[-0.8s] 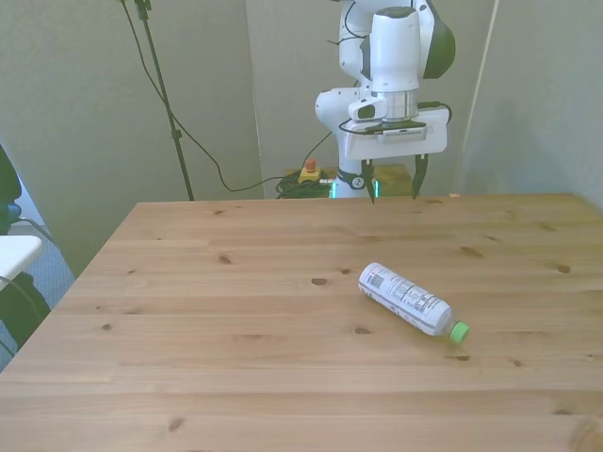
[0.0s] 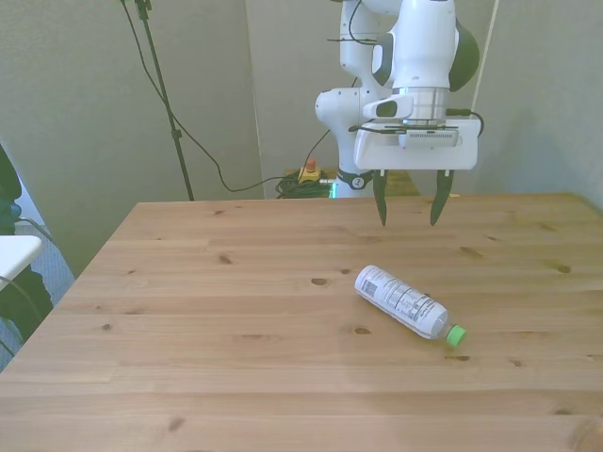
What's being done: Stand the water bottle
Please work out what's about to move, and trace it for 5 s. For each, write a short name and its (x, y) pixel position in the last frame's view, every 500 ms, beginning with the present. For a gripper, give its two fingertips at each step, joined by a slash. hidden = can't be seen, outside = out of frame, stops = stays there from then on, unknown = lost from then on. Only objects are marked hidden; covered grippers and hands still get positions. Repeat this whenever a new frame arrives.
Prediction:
white bottle with green cap: (405, 303) (405, 303) (405, 303) (406, 302) (408, 299) (411, 295) (423, 294) (420, 264) (411, 246) (398, 255) (392, 272)
gripper: (386, 220)/(431, 220) (416, 276)/(468, 276) (433, 321)/(485, 318) (421, 338)/(471, 335) (419, 342)/(463, 340) (432, 341)/(456, 340) (442, 342)/(456, 342) (421, 272)/(438, 274) (397, 193)/(416, 195) (382, 197)/(399, 199) (384, 236)/(401, 237)

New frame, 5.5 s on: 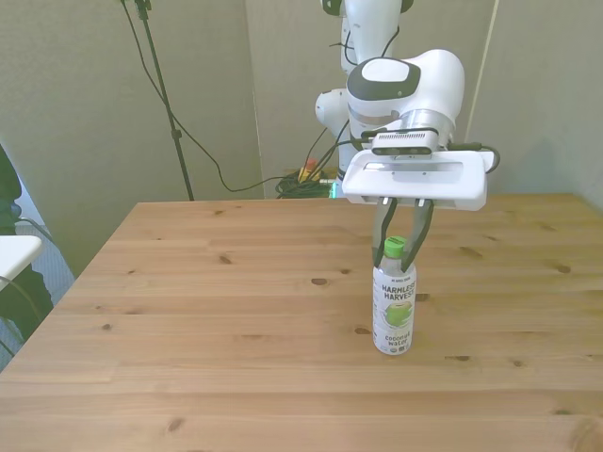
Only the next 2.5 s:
gripper: (383, 261)/(400, 264) (383, 261)/(399, 263) (380, 249)/(418, 252) (419, 209)/(477, 207) (405, 164)/(454, 160) (392, 159)/(435, 154)

